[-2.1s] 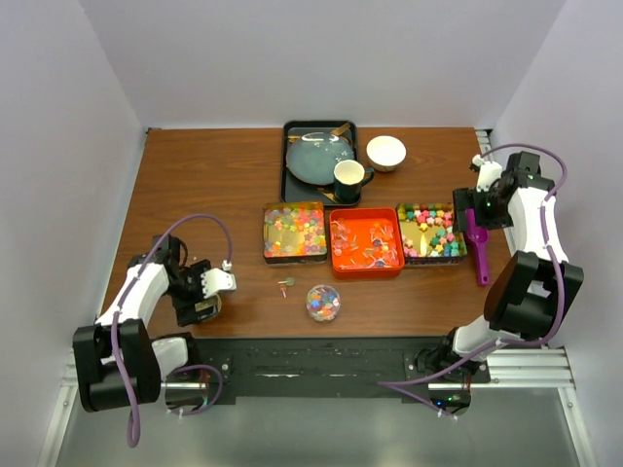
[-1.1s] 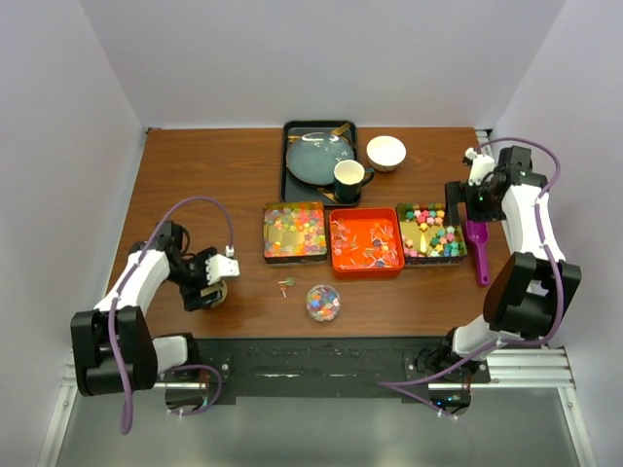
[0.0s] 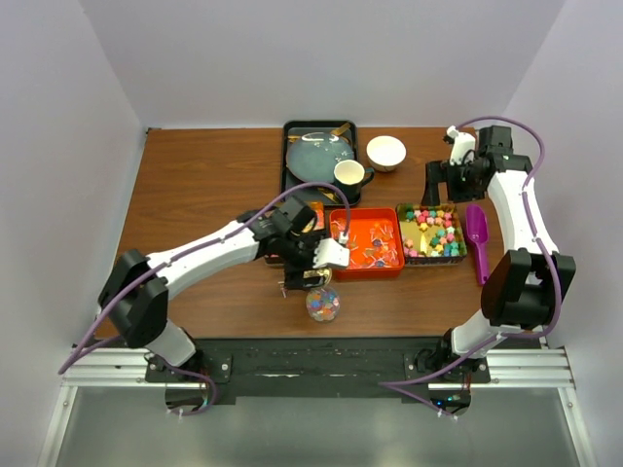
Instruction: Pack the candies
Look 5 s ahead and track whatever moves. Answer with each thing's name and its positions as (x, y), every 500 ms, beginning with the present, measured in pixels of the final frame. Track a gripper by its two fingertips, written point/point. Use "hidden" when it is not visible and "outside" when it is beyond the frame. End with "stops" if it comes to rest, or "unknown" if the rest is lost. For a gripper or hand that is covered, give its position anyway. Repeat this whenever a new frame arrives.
gold jar lid: (315, 275) (324, 291) (324, 301) (324, 303) (326, 305) (324, 304) (324, 298) (324, 298) (325, 298) (334, 297) (342, 294)
clear jar of candies: (323, 303) (323, 303) (323, 303) (323, 303) (323, 303) (323, 303) (323, 303) (323, 303) (324, 303) (334, 302) (342, 299)
robot's left gripper: (314, 260)/(310, 290) (325, 272)/(319, 303) (323, 284)/(315, 315) (323, 284)/(316, 315) (327, 286)/(319, 318) (319, 283)/(313, 318) (297, 280)/(307, 313) (296, 292)/(309, 323) (312, 293)/(322, 324) (328, 290)/(337, 319) (336, 289)/(343, 316)
robot's right gripper: (423, 203)/(452, 199) (424, 200)/(454, 196) (421, 206)/(450, 203) (419, 207)/(448, 204) (417, 211)/(445, 209) (417, 213)/(445, 211) (429, 193)/(459, 181) (423, 172)/(429, 169) (373, 218)/(379, 210) (363, 251)/(366, 242) (354, 276)/(354, 270)

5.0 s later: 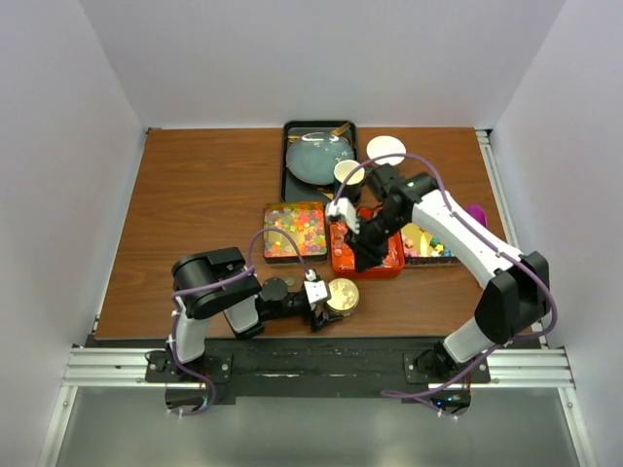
robot's right gripper: (355, 272)/(356, 266) (349, 299)/(348, 292) (351, 302)/(350, 295) (337, 283)/(337, 277) (359, 291)/(363, 276) (361, 271)/(365, 240) (346, 287)/(340, 260) (352, 303)/(343, 277) (365, 310)/(356, 282) (382, 310)/(377, 283) (351, 292)/(345, 265)

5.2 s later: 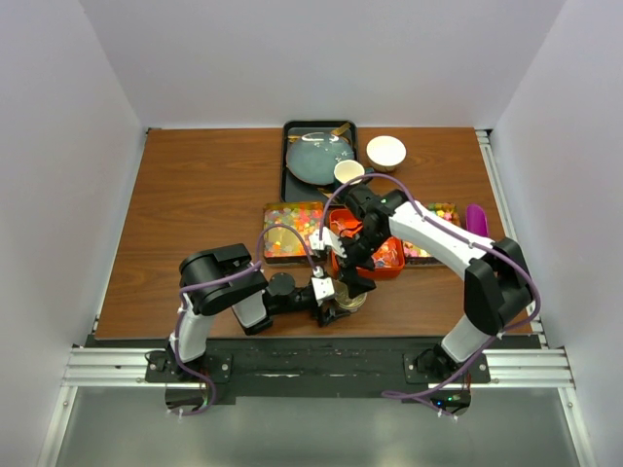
robot's right gripper: (349, 297)/(340, 270) (352, 303)/(343, 277) (368, 312)/(358, 283) (377, 314)/(370, 282) (362, 300)/(352, 268) (359, 308)/(341, 278) (357, 310)/(340, 283) (352, 309)/(345, 280) (349, 306)/(349, 278) (355, 311)/(358, 280) (378, 310)/(383, 278)

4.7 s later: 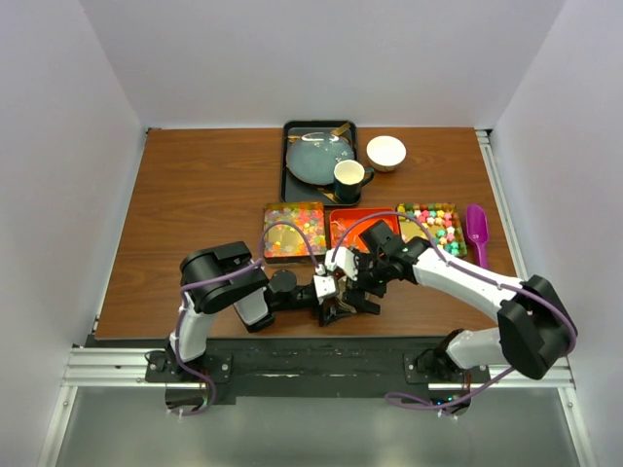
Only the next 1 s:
robot's left gripper: (345, 285)/(351, 311) (346, 283)/(353, 313) (320, 271)/(331, 300)
robot's right gripper: (358, 311)/(361, 279) (384, 311)/(389, 279) (377, 281)/(388, 250)

